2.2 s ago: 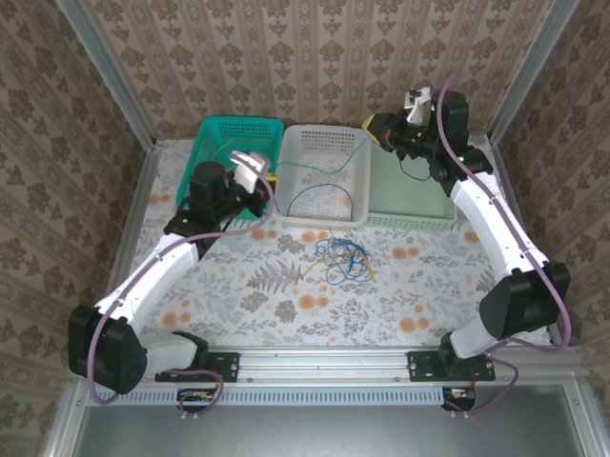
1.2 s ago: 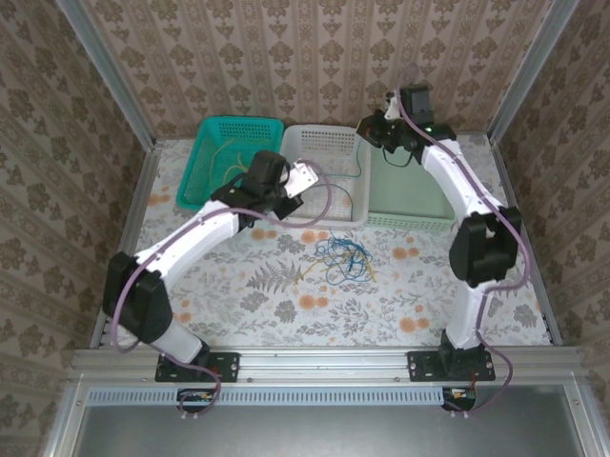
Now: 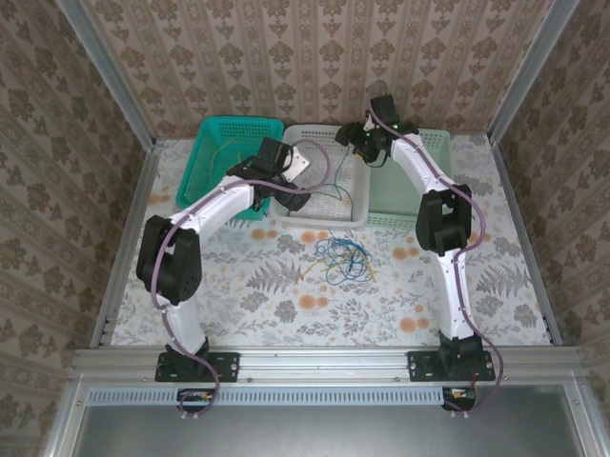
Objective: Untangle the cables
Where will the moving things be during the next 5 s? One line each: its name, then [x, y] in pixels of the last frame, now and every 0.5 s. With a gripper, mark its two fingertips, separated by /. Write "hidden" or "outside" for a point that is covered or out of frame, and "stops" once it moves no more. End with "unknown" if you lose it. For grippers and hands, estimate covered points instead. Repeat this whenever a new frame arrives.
yellow cable: [339, 264] [339, 264] [339, 264] [339, 264] [339, 264] [335, 257] [332, 249] [338, 243] [348, 238] [358, 232] [354, 220]
long tangled blue cable: [342, 260] [342, 260] [342, 260] [342, 260] [342, 260] [334, 266] [326, 272] [323, 273] stops
short blue cable: [345, 256] [345, 256] [345, 256] [345, 256] [345, 256] [337, 256] [330, 258] stops
robot's left gripper: [277, 175]/[301, 196] [264, 170]/[294, 188] [273, 225]/[299, 233] [283, 234]/[307, 240] [286, 235]/[310, 241] [284, 232]/[308, 239] [288, 233]/[312, 241] [295, 238]/[318, 246] [294, 238]/[317, 246] [293, 237]/[316, 244] [286, 226]/[310, 234]
robot's right gripper: [338, 141]/[353, 152] [337, 134]/[355, 144] [349, 231]/[368, 229] [367, 272]/[384, 268] [370, 273]/[377, 271] [371, 258]/[371, 258] [369, 252]/[369, 252] [376, 267]/[377, 267] [404, 254]/[404, 254] [412, 244]/[412, 244] [407, 235]/[407, 235]

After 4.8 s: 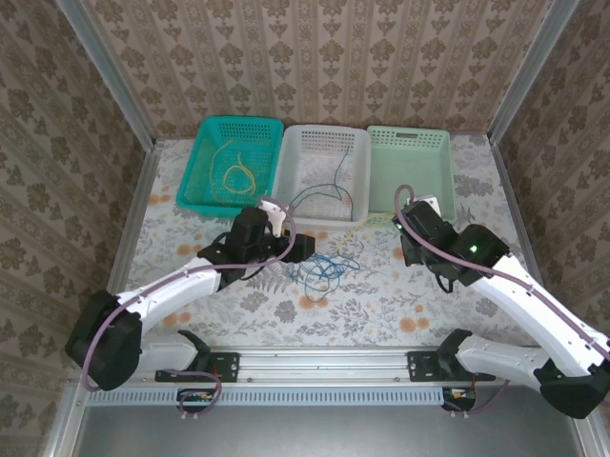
yellow cable: [363, 228] [341, 208] [326, 187] [312, 174] [302, 175] [300, 183] [311, 196] [307, 205] [279, 199] [281, 200] [285, 200]
robot's left gripper: [290, 233]/[313, 240] [280, 216]/[304, 228] [271, 214]/[294, 223] [286, 197]/[302, 199] [309, 181]/[315, 182] [308, 180]/[308, 180] [311, 188]/[311, 188] [308, 198]/[308, 198] [286, 190]/[286, 190] [284, 191]/[284, 190] [292, 197]/[292, 196]
robot's right gripper: [421, 238]/[421, 238] [379, 226]/[379, 226] [357, 213]/[358, 213] [334, 202]/[334, 203] [324, 202]/[324, 202] [327, 199]/[327, 199] [346, 197]/[346, 197] [347, 209]/[347, 209] [311, 223]/[312, 223] [315, 221]/[332, 215] [299, 217]/[314, 200]

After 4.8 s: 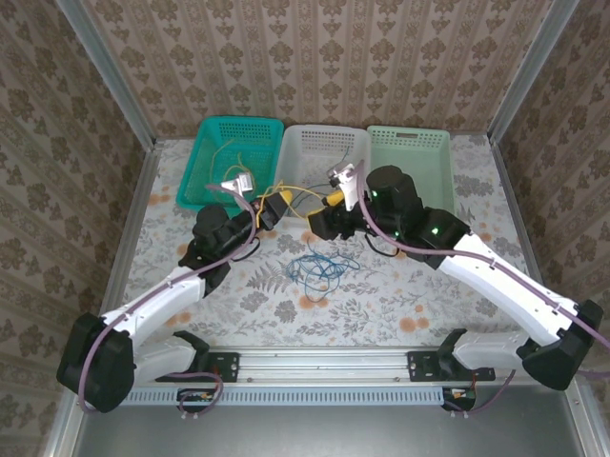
yellow cable: [284, 202] [286, 198] [287, 200] [288, 201] [281, 209] [269, 223] [287, 221] [315, 217] [327, 221] [253, 166] [203, 152]
robot's left gripper: [289, 194]/[289, 193] [295, 202]/[295, 202] [296, 208]/[297, 208] [294, 208]/[294, 208] [294, 212]/[294, 212] [275, 206]/[276, 206] [262, 211]/[263, 211] [257, 216]/[257, 216] [251, 220]/[251, 220] [219, 208]/[219, 208] [192, 176]/[192, 176]
robot's right gripper: [308, 216]/[325, 202] [298, 222]/[312, 204] [301, 219]/[313, 202] [311, 212]/[325, 195] [301, 217]/[307, 208] [288, 237]/[288, 236] [330, 209]/[330, 209] [347, 216]/[347, 216] [347, 215]/[347, 215] [361, 182]/[365, 200] [361, 193]/[381, 207]

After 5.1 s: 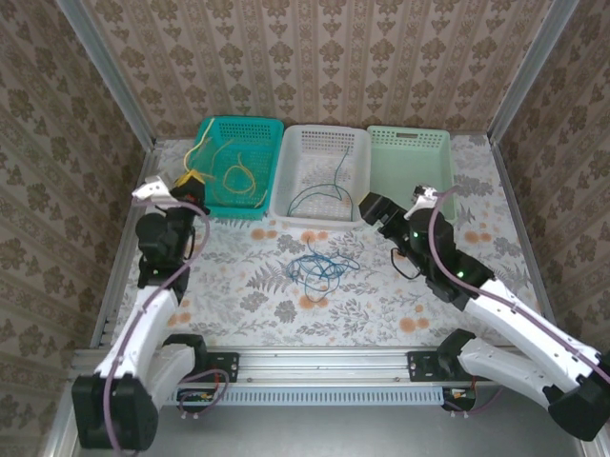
yellow cable: [195, 152] [215, 148] [234, 162] [244, 188] stops
long tangled blue cable: [318, 273] [318, 273] [318, 273] [318, 273] [318, 273] [318, 273] [314, 273] [307, 272] [306, 273] [308, 276] [309, 282]
short blue cable: [332, 263] [332, 263] [332, 263] [332, 263] [332, 263] [332, 263] [330, 260] [327, 256] [334, 246] [348, 234] [365, 224]
robot's left gripper: [193, 172]/[193, 172] [210, 148]/[210, 148] [223, 166]/[225, 167] [217, 186]/[230, 184] [229, 180]/[248, 181] [249, 223]/[267, 224] [261, 233]/[279, 233] [297, 233]/[313, 235] [302, 237]/[317, 239] [311, 238]/[312, 238] [305, 228]/[321, 232]
robot's right gripper: [367, 196]/[388, 209] [379, 214]/[402, 225] [382, 217]/[406, 228] [383, 217]/[407, 229] [358, 248]/[383, 249] [348, 268]/[370, 259] [352, 259]/[352, 258] [341, 257]/[342, 257] [346, 249]/[346, 249] [366, 239]/[366, 239] [381, 234]/[381, 234]

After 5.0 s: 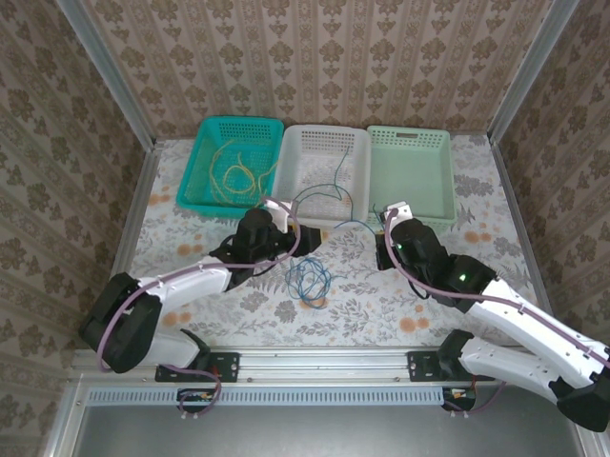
short blue cable: [365, 224] [371, 226] [361, 238] [356, 242] [357, 242] [362, 240] [379, 229] [391, 229] [394, 245] [389, 253] [378, 255]
robot's left gripper: [305, 228]/[321, 232] [307, 213]/[325, 227] [312, 227]/[324, 253] [331, 243]/[336, 269] [336, 233]/[341, 257] [338, 245]/[338, 246] [347, 251]/[347, 252] [375, 263]/[375, 264] [379, 279]/[379, 280] [369, 285]/[369, 285] [356, 284]/[356, 285]
robot's right gripper: [381, 234]/[381, 234] [386, 236]/[386, 236] [376, 244]/[376, 244] [369, 248]/[369, 248] [367, 249]/[367, 249] [366, 247]/[366, 247] [379, 228]/[379, 228] [400, 220]/[400, 220] [382, 222]/[398, 222] [389, 206]/[398, 215] [402, 200]/[407, 214]

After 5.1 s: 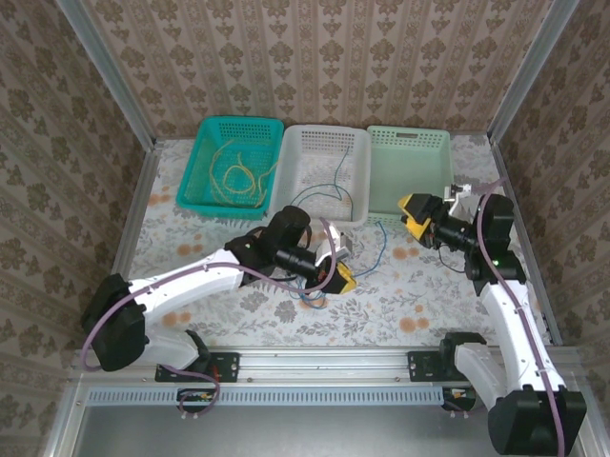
short blue cable: [376, 256] [376, 261] [377, 261] [378, 261] [385, 256] [395, 248] [404, 235] [395, 223] [399, 218] [404, 200] [408, 179]
robot's left gripper: [354, 285]/[354, 286] [346, 286]/[346, 287] [342, 280]/[342, 281] [344, 285]/[344, 286] [356, 285]/[356, 286] [381, 289]/[381, 290] [387, 273]/[387, 273] [380, 266]/[380, 267] [383, 259]/[383, 259] [355, 229]/[372, 255] [288, 220]/[314, 242]
robot's right gripper: [399, 203]/[403, 219] [391, 211]/[392, 229] [382, 226]/[384, 242] [377, 238]/[378, 241] [380, 237]/[380, 237] [397, 226]/[397, 226] [385, 224]/[419, 212] [394, 223]/[418, 225] [386, 229]/[391, 229] [400, 196]/[401, 196] [406, 180]/[406, 180]

